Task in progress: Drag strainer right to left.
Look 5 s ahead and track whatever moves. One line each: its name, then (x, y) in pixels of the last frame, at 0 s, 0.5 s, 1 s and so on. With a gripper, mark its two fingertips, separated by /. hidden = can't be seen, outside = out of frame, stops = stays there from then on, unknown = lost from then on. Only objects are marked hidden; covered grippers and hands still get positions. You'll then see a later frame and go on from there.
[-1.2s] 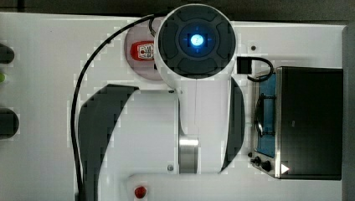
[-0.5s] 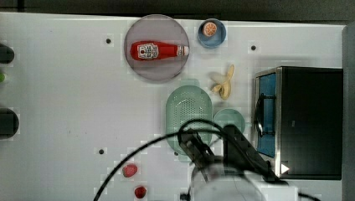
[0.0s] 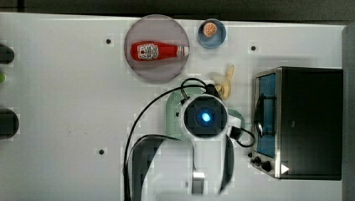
green oval strainer: (189, 120) (189, 120) (189, 120) (189, 120) (176, 119) (158, 121) (136, 124) (113, 127) (101, 123) (83, 119) (71, 120)
gripper: (202, 137)/(188, 110) (190, 137)/(185, 114) (184, 134)/(181, 112) (174, 131)/(172, 109) (159, 134)/(157, 112) (140, 135)/(138, 113) (119, 137)/(119, 114) (98, 137)/(98, 115) (83, 132)/(85, 110) (66, 128)/(67, 106) (59, 137)/(59, 115)

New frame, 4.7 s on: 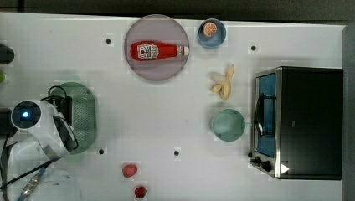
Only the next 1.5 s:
gripper: (60, 131)/(60, 108) (69, 144)/(68, 122) (87, 122)/(78, 95) (216, 105)/(198, 66)

